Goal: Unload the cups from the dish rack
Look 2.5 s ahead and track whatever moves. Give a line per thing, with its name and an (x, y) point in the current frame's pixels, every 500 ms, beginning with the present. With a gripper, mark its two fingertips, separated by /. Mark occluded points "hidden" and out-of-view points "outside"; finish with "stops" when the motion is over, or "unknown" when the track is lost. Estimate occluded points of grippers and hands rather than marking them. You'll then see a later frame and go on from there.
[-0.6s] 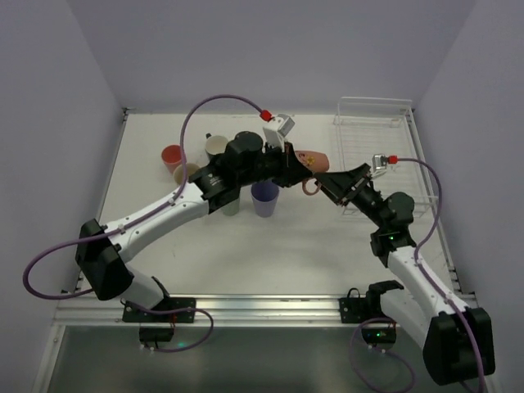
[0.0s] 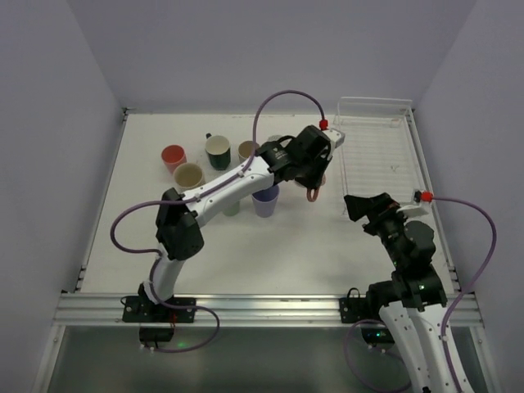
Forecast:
salmon-orange mug: (310, 180) (302, 192) stops
robot's left gripper: (317, 182)/(319, 183) (306, 202)/(307, 203) (303, 198)/(309, 202) (296, 188)/(314, 201) (282, 133)/(313, 149) (128, 150)/(165, 155)
robot's right gripper: (347, 195)/(365, 206) (349, 208)/(369, 218) (351, 207)/(371, 216) (355, 205)/(375, 214) (375, 201)/(396, 207) (414, 205)/(439, 212)

